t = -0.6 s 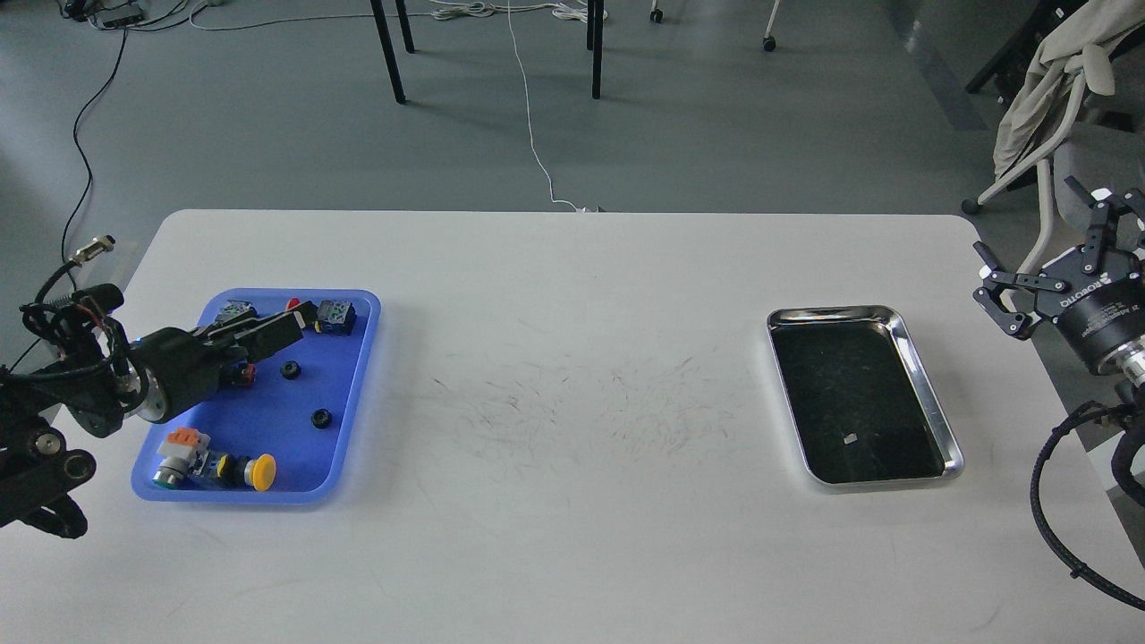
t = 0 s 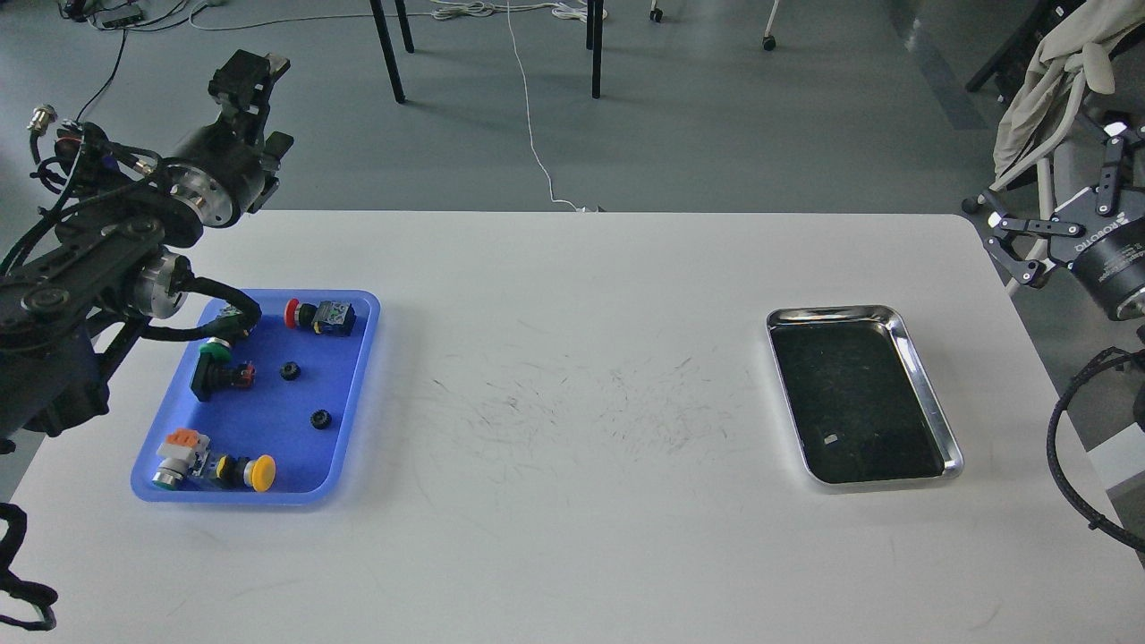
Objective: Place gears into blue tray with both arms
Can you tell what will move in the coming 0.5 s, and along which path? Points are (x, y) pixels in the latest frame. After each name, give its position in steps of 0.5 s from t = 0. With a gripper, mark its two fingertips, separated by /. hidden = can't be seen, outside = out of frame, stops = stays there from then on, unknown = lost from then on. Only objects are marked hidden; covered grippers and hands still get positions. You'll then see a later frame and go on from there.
robot's left gripper: (276, 61)/(282, 131) (245, 103)/(287, 171)
robot's right gripper: (1078, 120)/(989, 188) (954, 154)/(888, 217)

